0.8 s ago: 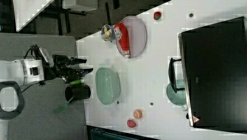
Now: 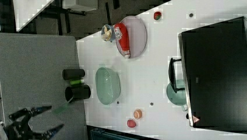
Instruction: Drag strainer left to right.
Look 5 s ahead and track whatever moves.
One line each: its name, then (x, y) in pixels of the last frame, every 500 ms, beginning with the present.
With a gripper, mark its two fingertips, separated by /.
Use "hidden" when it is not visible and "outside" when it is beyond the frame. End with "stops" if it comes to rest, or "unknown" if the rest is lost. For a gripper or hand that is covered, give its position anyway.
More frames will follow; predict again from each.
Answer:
green oval strainer: (108, 85) (108, 85) (108, 85) (108, 85) (108, 85) (108, 85) (108, 86) (113, 86) (120, 85) (127, 81) (137, 80)
black two-finger gripper: (52, 107)/(64, 125) (69, 99)/(77, 116) (85, 92)/(91, 107) (101, 85)/(103, 99) (104, 82)/(106, 97) (107, 79)/(110, 94) (111, 77)/(113, 92) (116, 77)/(119, 93) (124, 75)/(126, 92) (133, 72)/(134, 90) (143, 71)/(144, 90)

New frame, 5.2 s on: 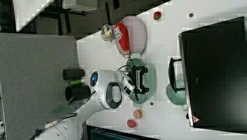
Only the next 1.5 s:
green oval strainer: (141, 81) (147, 80) (149, 80) (149, 81)
black two-finger gripper: (148, 71)/(149, 90) (155, 70)/(156, 90) (152, 70)/(155, 88) (141, 69)/(148, 84)

